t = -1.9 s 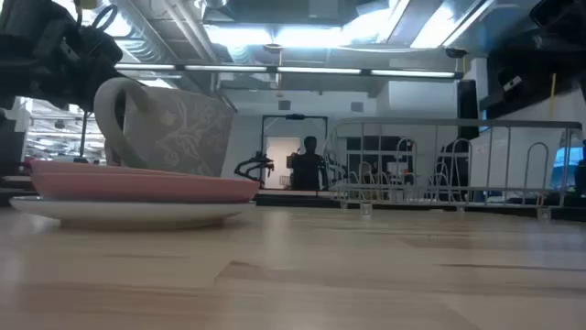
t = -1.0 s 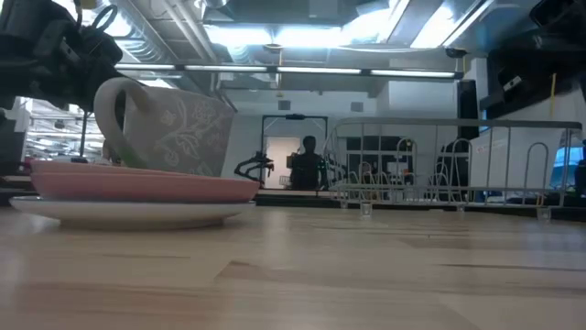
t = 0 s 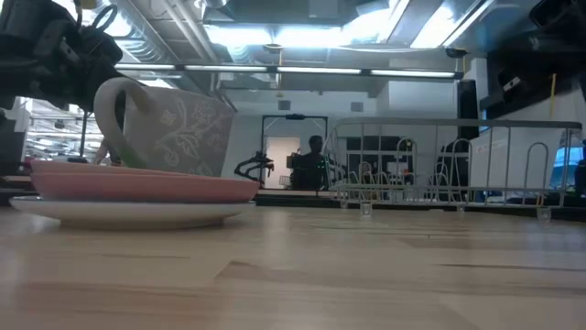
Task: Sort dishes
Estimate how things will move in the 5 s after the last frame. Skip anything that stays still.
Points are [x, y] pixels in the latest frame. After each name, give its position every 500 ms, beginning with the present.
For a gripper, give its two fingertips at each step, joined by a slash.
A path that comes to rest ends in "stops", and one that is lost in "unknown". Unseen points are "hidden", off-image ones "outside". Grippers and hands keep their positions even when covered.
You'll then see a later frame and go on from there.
robot's left gripper: [159, 100]/[158, 99] [159, 100]/[158, 98] [119, 11]/[119, 11] outside outside outside [47, 31]/[40, 1] [59, 61]/[51, 17] [117, 112]/[127, 79] [129, 145]/[141, 124] [139, 126]/[141, 120]

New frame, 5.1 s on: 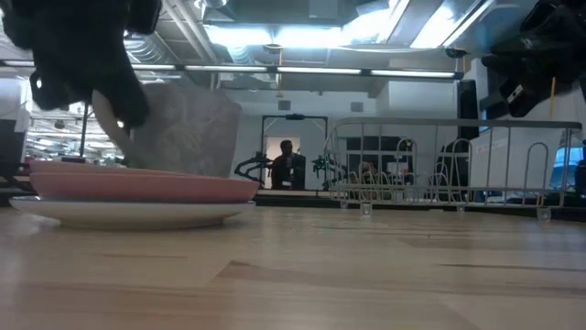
gray floral mug: [176, 133] [203, 69] [223, 108] [244, 147] [224, 173] [216, 180] stops
robot's left gripper: [142, 113]/[144, 107] [178, 50]/[180, 45] [179, 91]/[182, 91] [229, 135]/[231, 134] [207, 167]/[209, 167] [199, 173]/[207, 171] [182, 178]/[194, 175] [152, 146]/[161, 129] [121, 97]/[120, 59] [95, 159]/[68, 125] [115, 174]/[79, 163]

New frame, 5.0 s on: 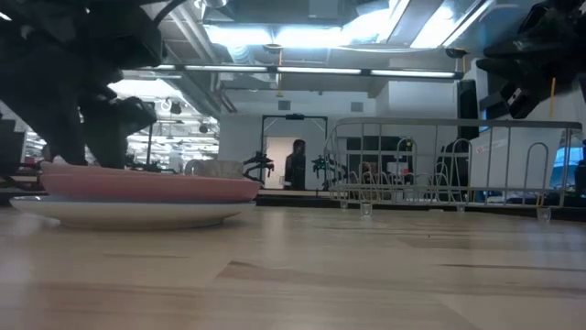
transparent emerald green plate: hidden hidden hidden hidden hidden [168, 149] [176, 138] [190, 118] [251, 83] [266, 67] [276, 69]
transparent yellow-green plate: hidden hidden hidden hidden hidden [168, 148] [176, 136] [190, 116] [251, 81] [266, 66] [276, 69]
light pink plate: [149, 181] [150, 181] [151, 179] [160, 178] [166, 176] [159, 173] [155, 173] [152, 175] [151, 179] stops
robot's left gripper: [115, 174]/[79, 163] [120, 173]/[86, 168] [112, 175]/[67, 176] [132, 199]/[95, 209] [124, 200]/[122, 200] [125, 143]/[125, 142] [96, 126]/[95, 126] [128, 87]/[128, 87] outside outside outside
robot's right gripper: [484, 52]/[477, 62] [484, 52]/[477, 62] [484, 52]/[477, 62] [484, 52]/[477, 62] [484, 52]/[477, 62] [484, 52]/[478, 62] [486, 51]/[479, 61] [490, 7]/[480, 19] [415, 9]/[407, 18] outside outside

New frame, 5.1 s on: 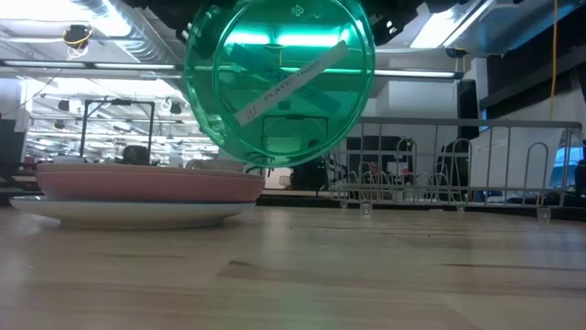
transparent emerald green plate: [278, 71] [268, 76] [257, 82] [255, 83] [287, 64] [168, 135] [151, 143] [134, 151] [117, 159] stops
transparent yellow-green plate: [278, 70] [268, 76] [257, 81] [255, 82] [287, 63] [168, 133] [151, 141] [134, 149] [117, 158] stops
light pink plate: [151, 180] [150, 180] [149, 181] [148, 182] [148, 182] [148, 182] [143, 179] [138, 176] [133, 173] [130, 173] [128, 173]
rose pink plate: [151, 187] [150, 188] [148, 188] [147, 189] [147, 189] [147, 189] [143, 188] [138, 188] [133, 187] [130, 187] [128, 186]
robot's left gripper: outside outside outside outside outside [140, 103]/[140, 103] [104, 155]/[104, 155] [85, 150]/[79, 147] [58, 140]/[55, 138] [64, 126]/[55, 118] [60, 124]/[59, 123]
robot's right gripper: outside outside [336, 16]/[330, 25] outside outside outside outside outside outside outside outside

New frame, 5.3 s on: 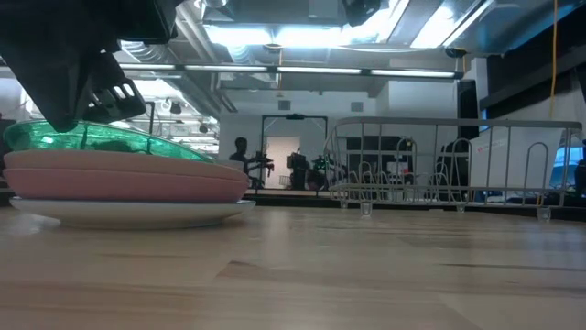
transparent emerald green plate: [114, 155] [125, 126] [122, 133] [149, 145] [158, 165] hidden hidden hidden hidden hidden hidden
transparent yellow-green plate: [114, 153] [125, 124] [124, 120] [167, 100] [191, 77] [214, 57] [234, 40] [250, 20] [241, 16] [233, 14] [238, 14]
robot's left gripper: [59, 125]/[59, 125] [82, 60]/[82, 60] [72, 63]/[72, 63] [141, 19]/[141, 19] outside outside outside outside outside outside outside

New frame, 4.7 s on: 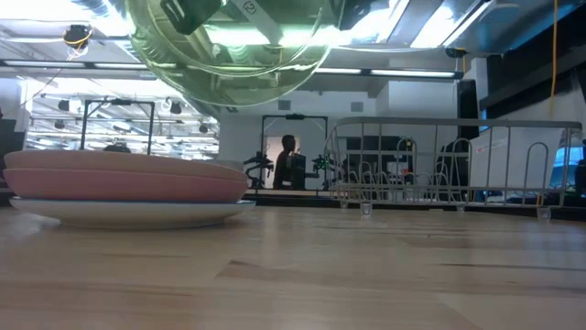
transparent yellow-green plate: [232, 14] [248, 12] [279, 13] [324, 47] [344, 97] [341, 117] [340, 126] [340, 122] [343, 119] [346, 143] [341, 148]
robot's left gripper: outside outside outside [313, 25]/[313, 25] [338, 77]/[338, 77] [332, 90]/[332, 90] [329, 101]/[329, 101] [329, 95]/[329, 95] [338, 96]/[338, 96] [341, 111]/[341, 111] [337, 114]/[339, 113]

